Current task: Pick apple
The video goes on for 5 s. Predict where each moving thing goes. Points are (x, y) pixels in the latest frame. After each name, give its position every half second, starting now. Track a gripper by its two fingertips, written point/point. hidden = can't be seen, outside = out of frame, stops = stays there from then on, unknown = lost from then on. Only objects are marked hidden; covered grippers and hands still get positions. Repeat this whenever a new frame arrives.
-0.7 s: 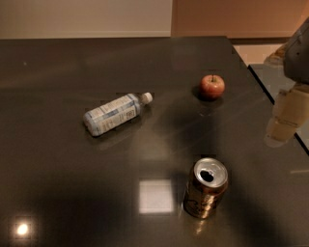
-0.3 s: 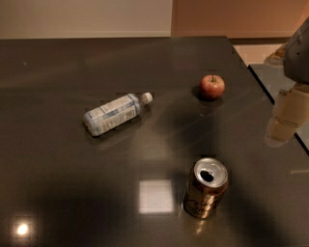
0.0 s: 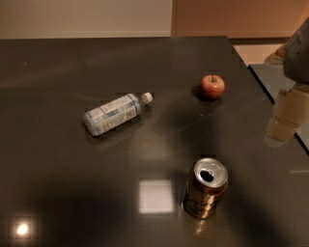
robot gripper: (272, 143)/(267, 62) (251, 117)/(247, 52) (231, 94)/(230, 43) (221, 83)/(224, 37) (219, 81)/(224, 38) (220, 84)/(225, 43) (219, 87)/(224, 47) (218, 92)/(223, 53) (217, 98)/(221, 60) (215, 101)/(219, 66) (210, 100)/(213, 72)

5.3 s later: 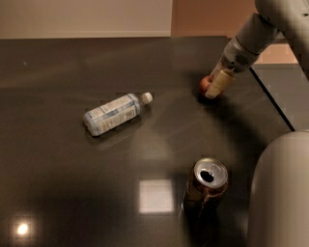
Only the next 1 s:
red apple: (212, 88) (213, 84) (213, 74)
robot gripper: (209, 96)/(211, 77) (210, 92)/(212, 73) (211, 82)/(212, 62)

